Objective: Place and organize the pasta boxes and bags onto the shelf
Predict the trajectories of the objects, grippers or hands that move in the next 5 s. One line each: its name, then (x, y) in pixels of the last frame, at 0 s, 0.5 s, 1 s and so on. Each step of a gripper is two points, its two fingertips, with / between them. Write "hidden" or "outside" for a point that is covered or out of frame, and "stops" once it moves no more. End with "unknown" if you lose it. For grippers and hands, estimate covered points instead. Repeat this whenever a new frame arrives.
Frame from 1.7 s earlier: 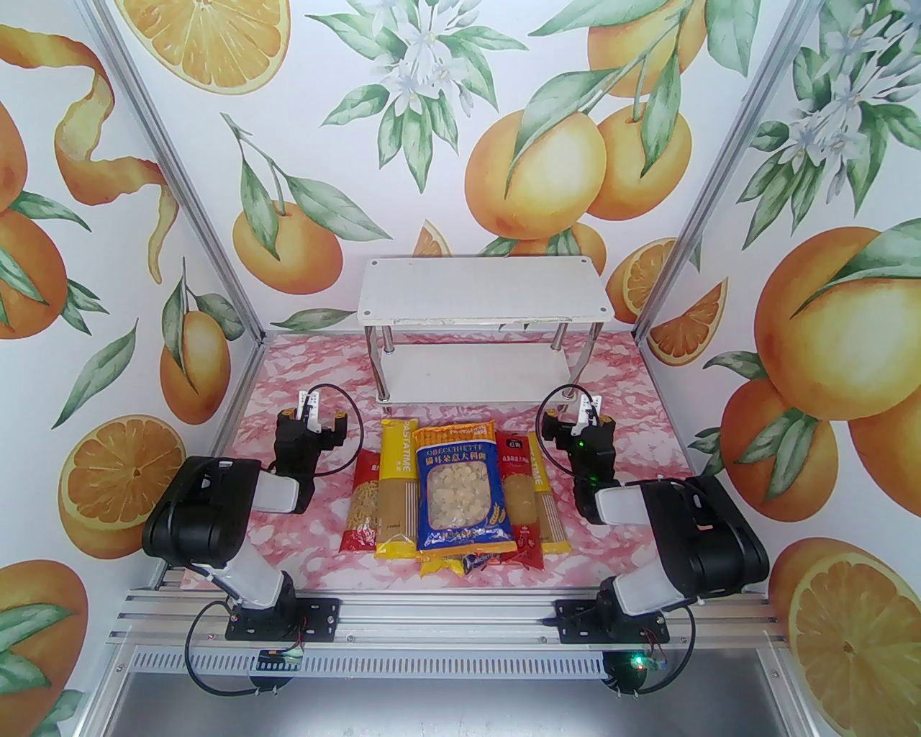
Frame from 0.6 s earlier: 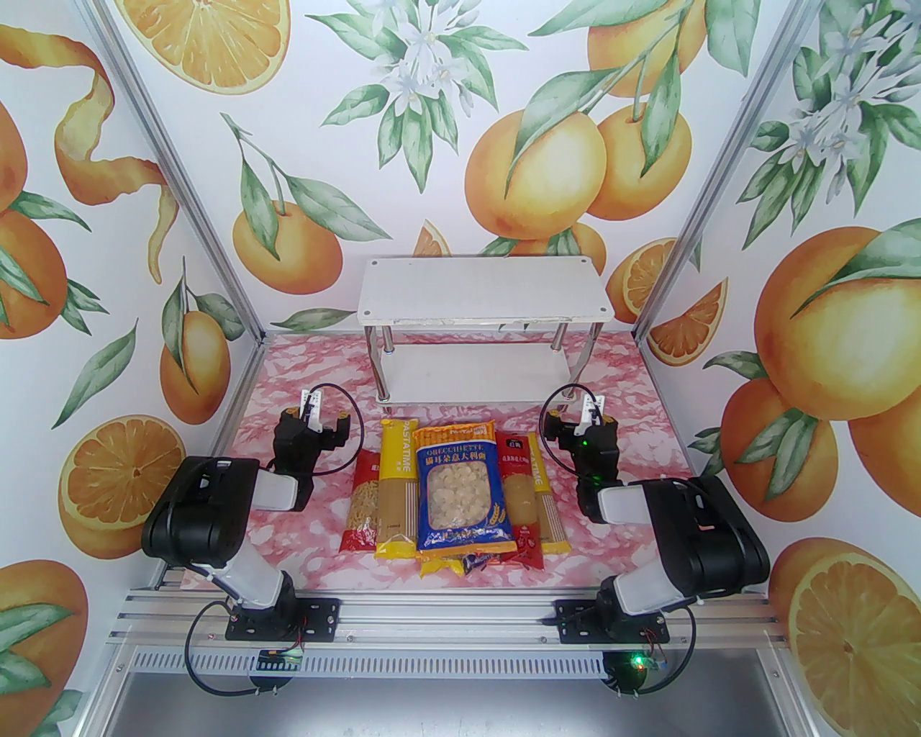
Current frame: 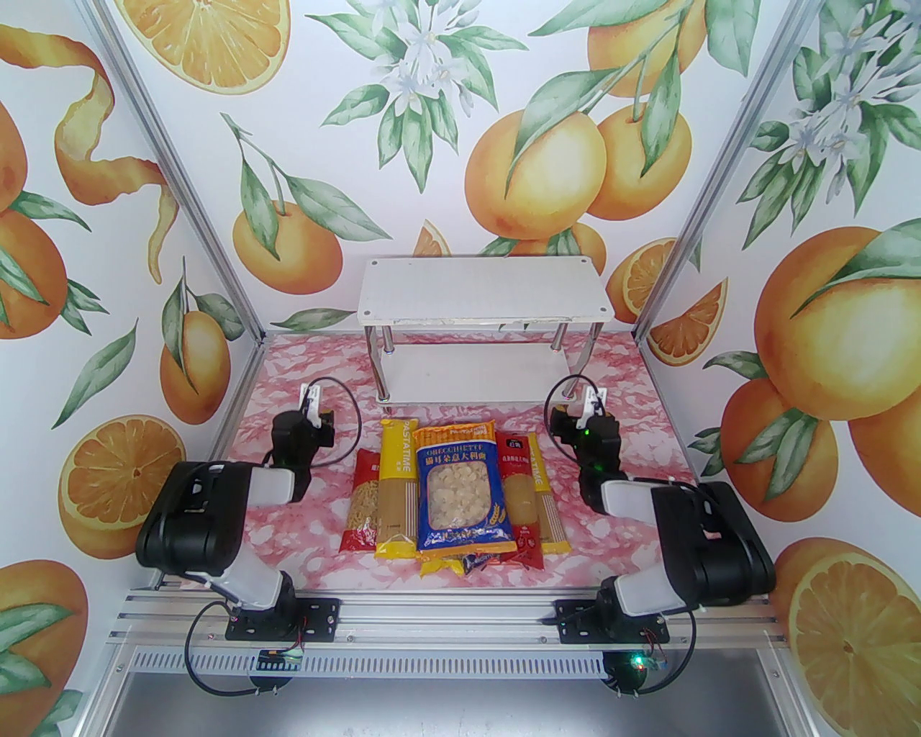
blue orecchiette bag: (462, 488) (462, 488) (462, 488) (462, 488) (462, 488) (462, 488) (463, 485) (467, 480) (471, 473) (481, 439) (514, 363)
left gripper: (309, 409)/(328, 410) (337, 428)/(352, 431) (364, 447)/(376, 451) (391, 466)/(400, 472) (395, 471)/(404, 477) (382, 459)/(390, 464) (376, 456)/(385, 462) (372, 454)/(380, 460) (370, 450)/(379, 456) (372, 443)/(380, 448) (373, 432)/(381, 438)
right gripper: (558, 409)/(578, 413) (518, 440)/(534, 430) (477, 470)/(489, 447) (436, 501)/(445, 463) (421, 504)/(429, 467) (427, 504)/(431, 464) (431, 498)/(434, 468) (436, 485)/(439, 468) (450, 474)/(452, 460) (476, 445)/(479, 430) (523, 392)/(525, 373)

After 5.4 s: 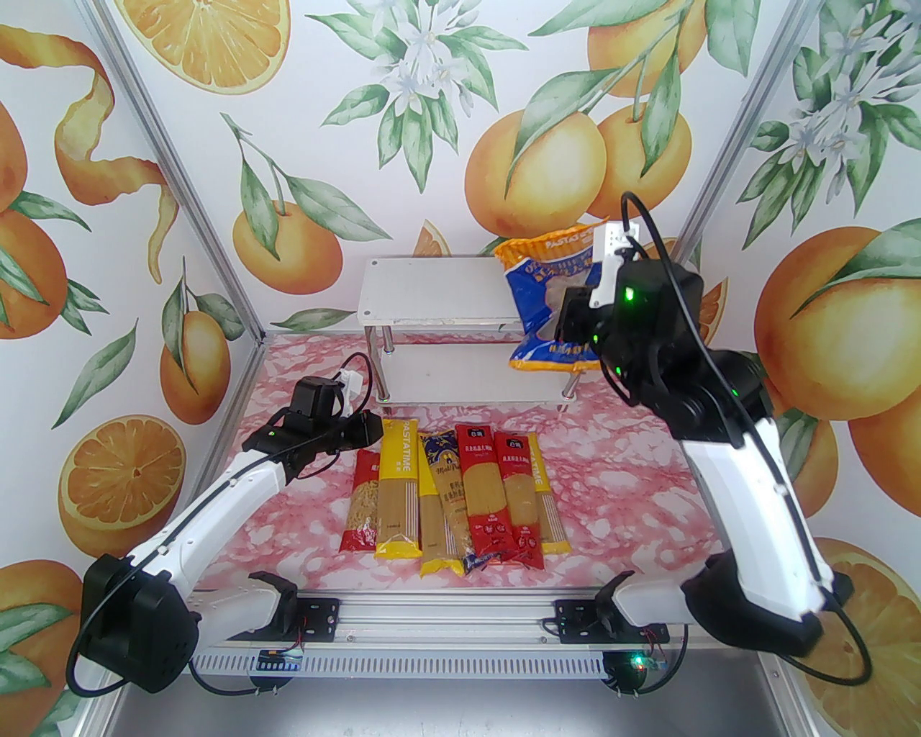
blue orecchiette bag: (563, 298) (573, 268) (563, 266) (558, 274) (555, 279) stops
right gripper: (558, 325)/(561, 308) (568, 279)/(571, 266) (561, 274)/(564, 261) (548, 280)/(552, 259) (541, 275)/(548, 250) (540, 267)/(548, 244) (530, 278)/(538, 255) (519, 287)/(525, 263) (525, 286)/(532, 262) (567, 303)/(572, 284) (568, 349)/(574, 336)

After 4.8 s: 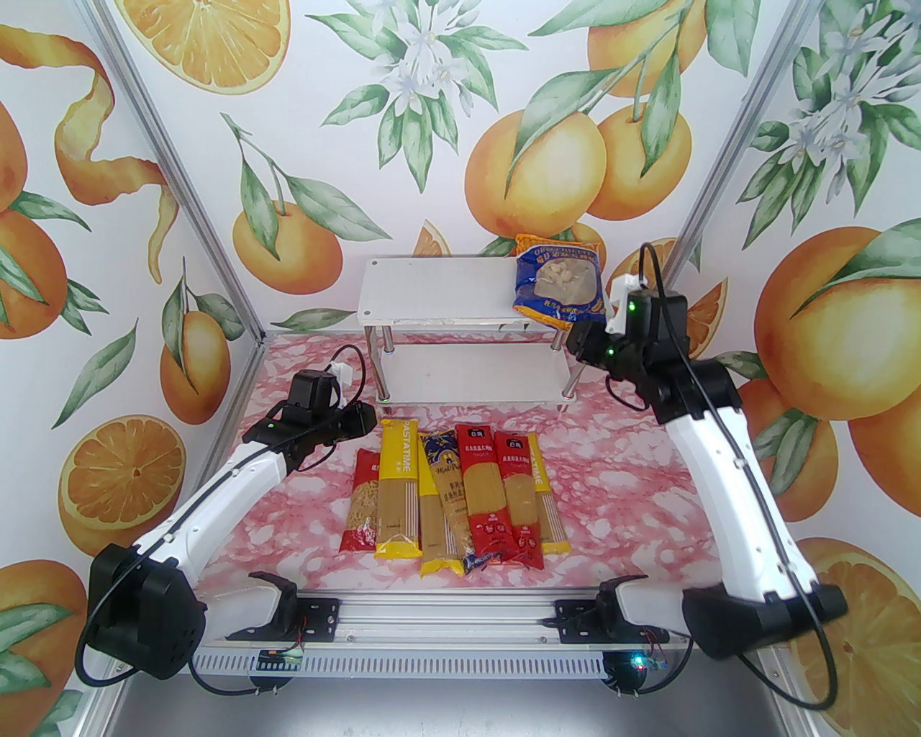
left gripper: (366, 420)/(374, 426) (363, 420)/(371, 426) (360, 419)/(368, 425) (362, 423)/(371, 429) (365, 427)/(374, 432) (368, 456)/(377, 462) (371, 492)/(381, 498) (375, 490)/(385, 496) (374, 487)/(384, 495) (364, 483)/(371, 498) (364, 482)/(366, 501)
right gripper: (570, 346)/(576, 331) (564, 356)/(571, 343) (571, 337)/(580, 325) (575, 330)/(585, 317) (579, 322)/(589, 308) (542, 394)/(548, 377) (494, 486)/(495, 466) (479, 496)/(480, 477) (468, 502)/(470, 484) stops

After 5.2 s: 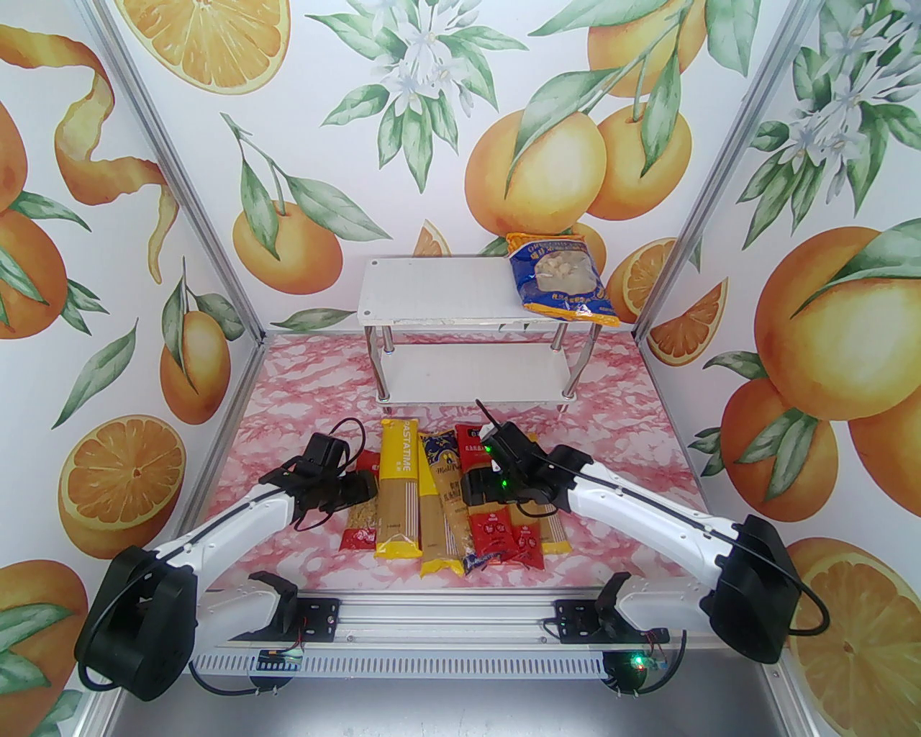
red short pasta bag: (384, 501) (384, 498) (371, 486) (367, 463) (384, 441) (412, 437) (431, 454) (438, 462) (429, 471) (416, 476) (415, 476)
left gripper: (367, 482)/(367, 502) (366, 486)/(368, 496) (358, 469)/(360, 478) (358, 440)/(360, 451) (375, 418)/(377, 429) (400, 416)/(401, 427) (419, 434)/(420, 446) (423, 447)/(422, 464) (403, 458)/(402, 483) (373, 465)/(373, 488) (363, 458)/(362, 483)
right gripper: (466, 499)/(468, 481) (466, 497)/(468, 478) (465, 495)/(466, 476) (466, 493)/(468, 474) (469, 487)/(471, 468) (474, 482)/(475, 462) (474, 482)/(474, 460) (463, 481)/(463, 456) (431, 487)/(431, 458) (400, 494)/(399, 455) (389, 498)/(387, 455)

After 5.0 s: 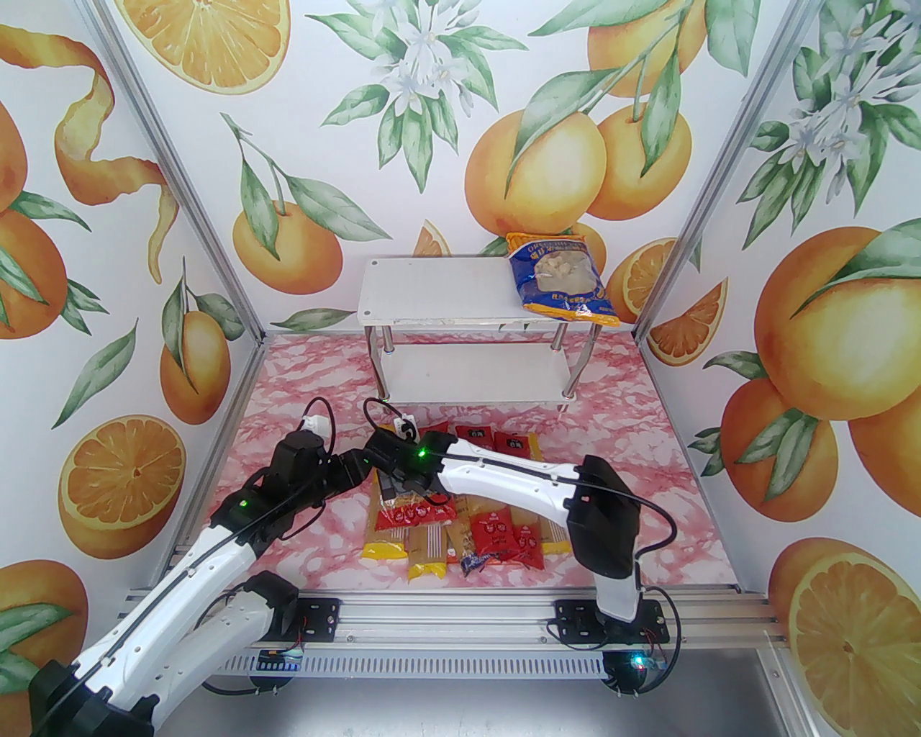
red short pasta bag: (414, 476) (414, 476) (413, 474) (417, 464) (427, 433) (459, 336) (478, 256) (485, 263) (480, 266) stops
right gripper: (389, 498)/(386, 455) (391, 499)/(387, 459) (394, 488)/(391, 469) (407, 477)/(404, 461) (428, 448)/(426, 432) (470, 354)/(468, 337) (481, 275)/(481, 259) (485, 275)/(485, 261) (478, 277)/(478, 261) (469, 282)/(468, 258) (464, 267)/(465, 240)

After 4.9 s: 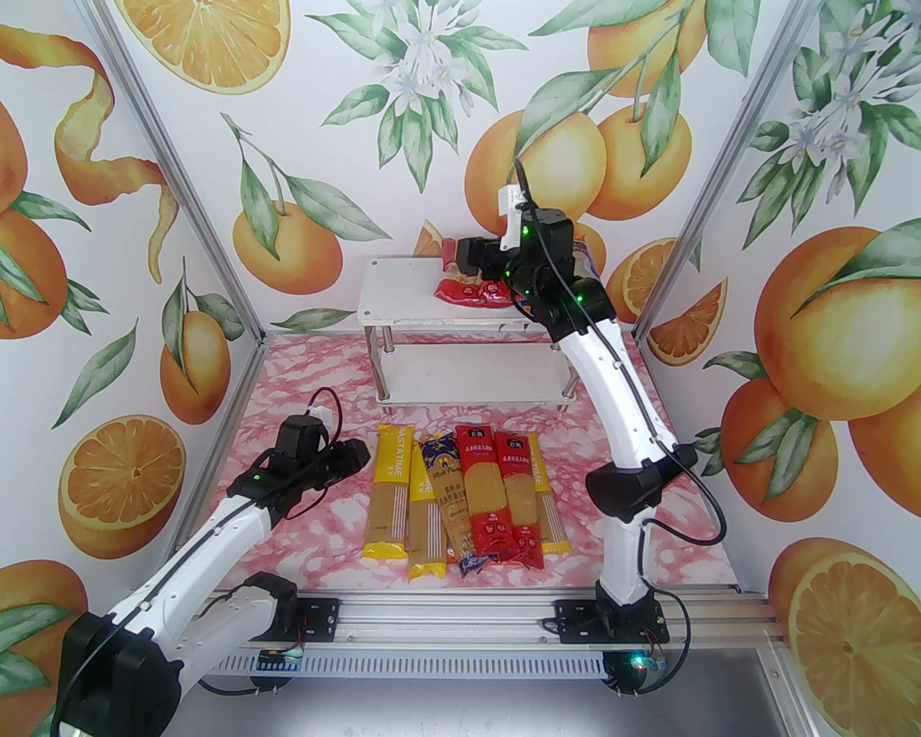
yellow spaghetti pack: (390, 492) (390, 492) (390, 492) (390, 492) (390, 492) (390, 492) (390, 492) (390, 492) (390, 492) (373, 491) (360, 489)
yellow spaghetti pack: (427, 507) (427, 507) (427, 507) (427, 507) (427, 507) (427, 507) (427, 507) (427, 507) (426, 507) (403, 508) (386, 510)
navy-topped spaghetti pack: (453, 504) (453, 504) (453, 504) (453, 504) (453, 504) (453, 504) (453, 504) (453, 504) (450, 505) (422, 512) (407, 515)
red spaghetti pack: (485, 492) (485, 492) (485, 492) (485, 492) (485, 492) (485, 492) (485, 492) (484, 492) (479, 491) (445, 492) (426, 495)
left gripper: (361, 446)/(361, 469) (361, 446)/(361, 469) (361, 446)/(361, 469) (361, 446)/(361, 469) (367, 452)/(366, 475) (387, 466)/(385, 490) (398, 471)/(396, 496) (398, 473)/(396, 497) (399, 476)/(397, 499) (396, 474)/(393, 497) (387, 471)/(384, 495)
right gripper: (462, 269)/(462, 243) (471, 261)/(475, 232) (464, 285)/(468, 261) (464, 281)/(466, 258) (466, 331)/(467, 306) (477, 484)/(478, 458) (473, 526)/(474, 502) (469, 515)/(471, 492) (456, 517)/(458, 495) (418, 520)/(419, 498) (399, 521)/(400, 498)

